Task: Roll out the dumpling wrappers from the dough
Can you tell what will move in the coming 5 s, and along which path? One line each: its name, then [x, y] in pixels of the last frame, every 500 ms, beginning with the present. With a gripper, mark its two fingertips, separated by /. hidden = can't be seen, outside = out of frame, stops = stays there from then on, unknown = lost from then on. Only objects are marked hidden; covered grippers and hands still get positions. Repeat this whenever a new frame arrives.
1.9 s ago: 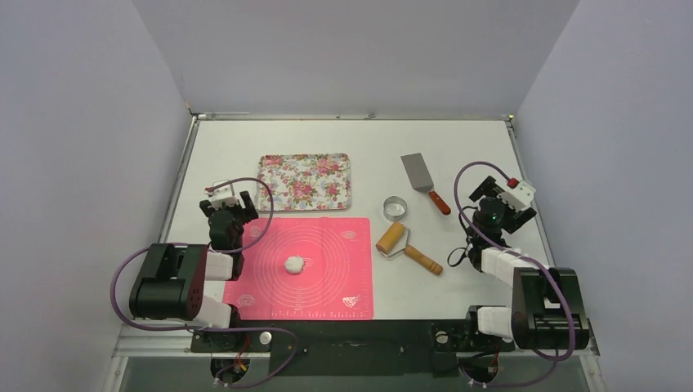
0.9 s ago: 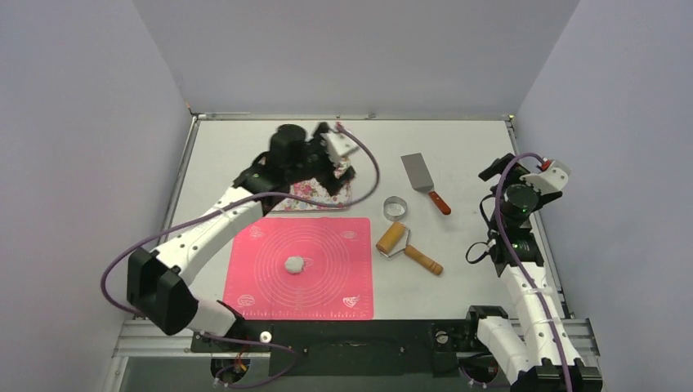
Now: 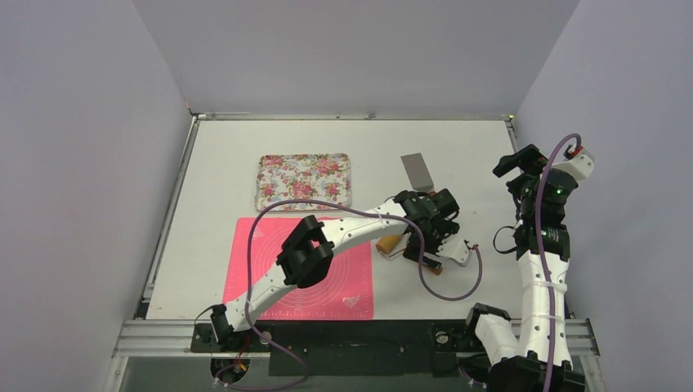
wooden dough roller: [407, 248] [407, 248] [403, 229] [400, 210] [396, 195] [397, 194] [396, 194] [394, 198] [353, 217] [323, 231] [301, 241]
left gripper: [429, 249]/[418, 262] [428, 254]/[419, 265] [422, 228]/[418, 239] [415, 202]/[418, 212] [410, 180]/[416, 190] [407, 182]/[414, 192] [403, 182]/[410, 193] [390, 163]/[387, 184] [305, 149]/[301, 179] [252, 161]/[255, 190] [217, 182]/[229, 206]
right gripper: [494, 172]/[530, 146] [492, 172]/[527, 146] [471, 170]/[502, 161] [450, 168]/[476, 175] [431, 167]/[451, 188] [419, 173]/[432, 192] [414, 176]/[423, 189] [407, 181]/[415, 191] [355, 195]/[365, 208] [318, 210]/[331, 222] [290, 225]/[307, 233]

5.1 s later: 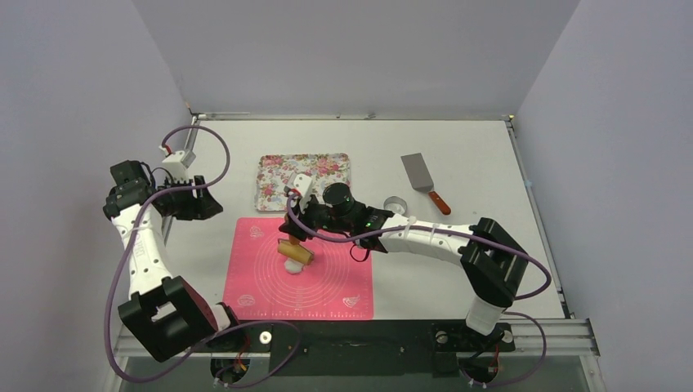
left gripper: [208, 187]/[222, 210] [207, 184]/[221, 208] [206, 184]/[220, 209] [207, 186]/[220, 210] [209, 184]/[222, 208] [209, 184]/[222, 208] [209, 184]/[222, 208] [212, 185]/[226, 208] [228, 195]/[237, 220] [252, 213]/[253, 242] [273, 229]/[268, 261]
right gripper: [283, 228]/[300, 236] [281, 235]/[300, 239] [278, 237]/[298, 240] [278, 234]/[298, 239] [282, 233]/[303, 239] [270, 239]/[291, 243] [274, 240]/[294, 246] [278, 239]/[299, 246] [278, 237]/[297, 244] [276, 232]/[295, 240] [275, 228]/[292, 237]

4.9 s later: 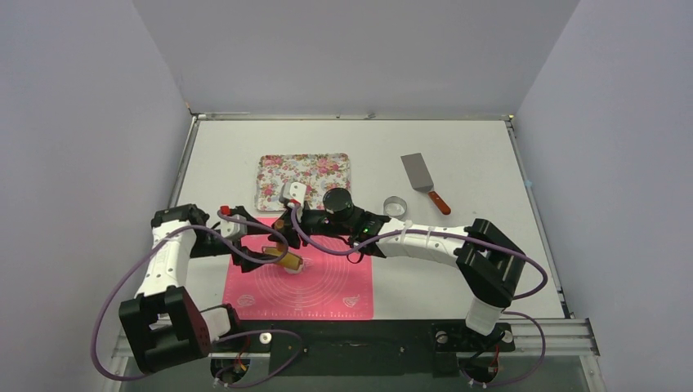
left gripper: [273, 228]/[267, 261] [276, 233]/[272, 258] [280, 237]/[275, 256] [281, 239]/[277, 256] [285, 241]/[278, 256] [286, 242]/[279, 256] [276, 232]/[273, 253] [258, 221]/[262, 241] [225, 199]/[241, 217] [217, 192]/[234, 210] [217, 192]/[234, 210]

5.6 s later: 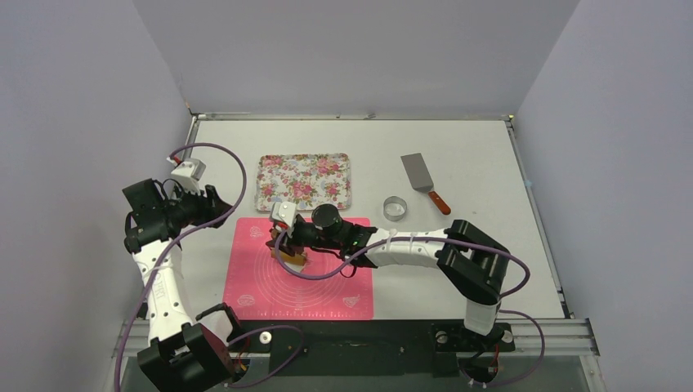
wooden dough roller: [287, 249] [288, 249] [288, 249] [288, 251] [295, 247] [303, 240] [302, 241] [301, 241] stops
right gripper: [270, 243]/[291, 249] [269, 243]/[291, 249] [274, 241]/[297, 248] [281, 241]/[301, 250] [286, 233]/[305, 242] [290, 225]/[310, 235] [287, 227]/[308, 236] [283, 231]/[305, 238] [280, 234]/[302, 240] [278, 236]/[301, 244] [277, 240]/[300, 248]

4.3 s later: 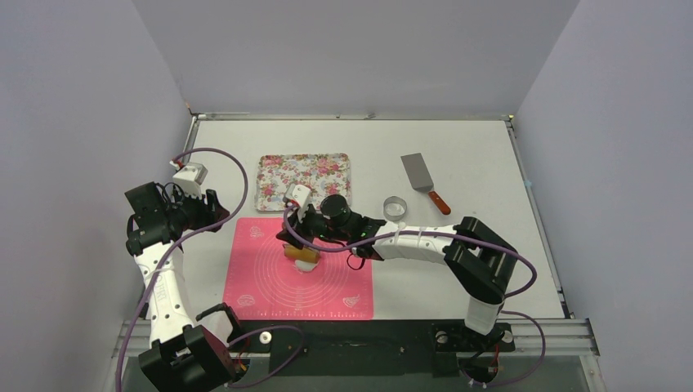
wooden dough roller: [299, 244] [298, 245] [297, 246] [299, 244] [304, 240] [308, 239] [314, 239] [318, 241] [312, 243] [306, 245] [301, 249]
right gripper: [278, 235]/[301, 243] [277, 238]/[300, 246] [276, 244]/[300, 251] [285, 243]/[307, 250] [298, 237]/[317, 245] [303, 236]/[321, 244] [309, 237]/[328, 246] [313, 238]/[331, 247] [305, 240]/[324, 247] [298, 243]/[317, 248] [293, 247]/[311, 252]

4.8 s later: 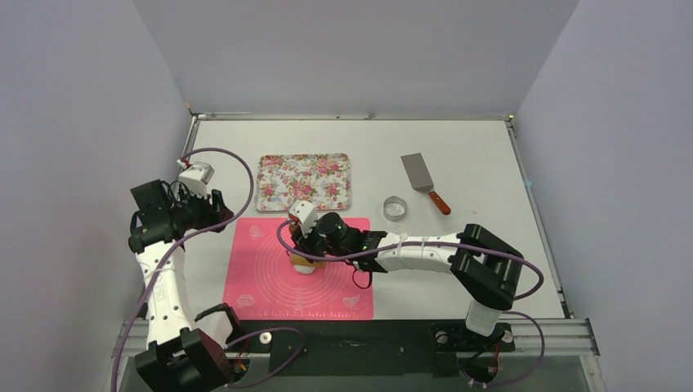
wooden dough roller: [302, 249] [300, 250] [298, 251] [294, 251] [294, 257] [309, 290] [323, 290] [330, 268] [323, 255] [313, 247] [310, 247]
left gripper: [220, 194]/[234, 214] [220, 194]/[233, 214] [220, 194]/[233, 214] [220, 194]/[232, 214] [221, 191]/[232, 214] [221, 190]/[232, 212] [222, 185]/[233, 206] [258, 194]/[270, 216] [284, 201]/[294, 219] [302, 204]/[307, 219] [307, 212]/[303, 225]
right gripper: [293, 247]/[312, 251] [292, 249]/[311, 253] [291, 250]/[309, 254] [287, 250]/[307, 252] [285, 256]/[306, 260] [298, 291]/[318, 286] [311, 290]/[330, 283] [319, 266]/[338, 267] [312, 251]/[332, 257] [302, 241]/[323, 249] [299, 242]/[321, 250]

